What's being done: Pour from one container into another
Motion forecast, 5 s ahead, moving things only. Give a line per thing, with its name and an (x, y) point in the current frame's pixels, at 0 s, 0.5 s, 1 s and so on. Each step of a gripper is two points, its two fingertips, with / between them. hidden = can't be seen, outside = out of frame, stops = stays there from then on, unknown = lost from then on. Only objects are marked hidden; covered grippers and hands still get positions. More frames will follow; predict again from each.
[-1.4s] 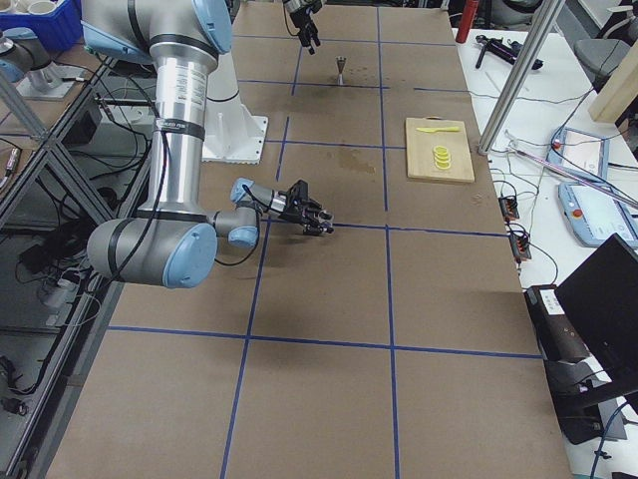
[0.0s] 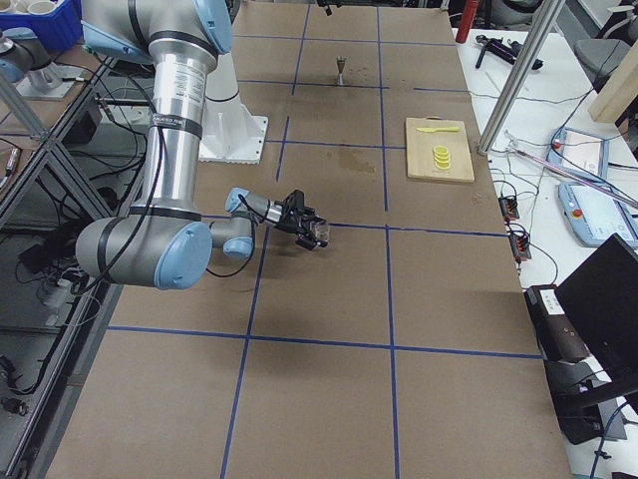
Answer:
robot's left gripper: (338, 12)/(329, 20) (343, 1)/(333, 8) (346, 2)/(336, 9) (349, 3)/(338, 11) (350, 4)/(340, 12) (352, 6)/(342, 13) (352, 6)/(342, 13) (351, 7)/(341, 14) (352, 9)/(340, 16) (358, 1)/(347, 11) outside
robot's right gripper: (326, 224)/(327, 244) (316, 222)/(318, 244) (299, 212)/(302, 234) (288, 198)/(292, 220) (292, 162)/(297, 186) (307, 144)/(312, 167) (317, 151)/(319, 172) (321, 163)/(324, 183) (322, 178)/(327, 200) (320, 197)/(324, 220) (323, 219)/(328, 244)

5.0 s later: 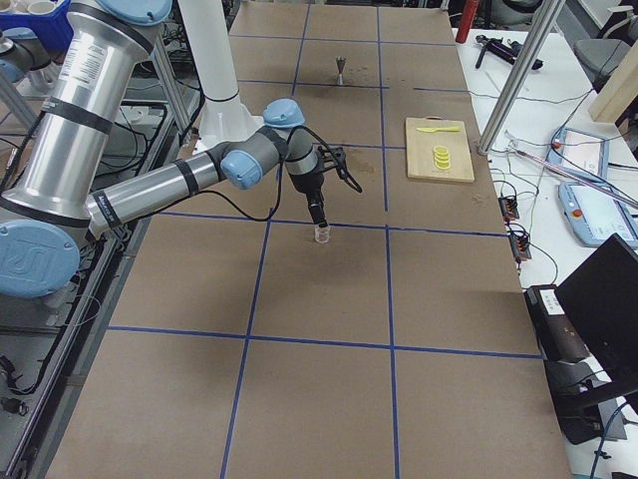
robot's right gripper: (323, 218)/(328, 242) (329, 268)/(340, 297) (328, 288)/(336, 320) (326, 305)/(329, 340) (326, 312)/(328, 348) (332, 313)/(330, 349) (336, 311)/(334, 347) (336, 306)/(334, 343) (342, 305)/(341, 341) (362, 309)/(363, 345) (366, 309)/(367, 346)

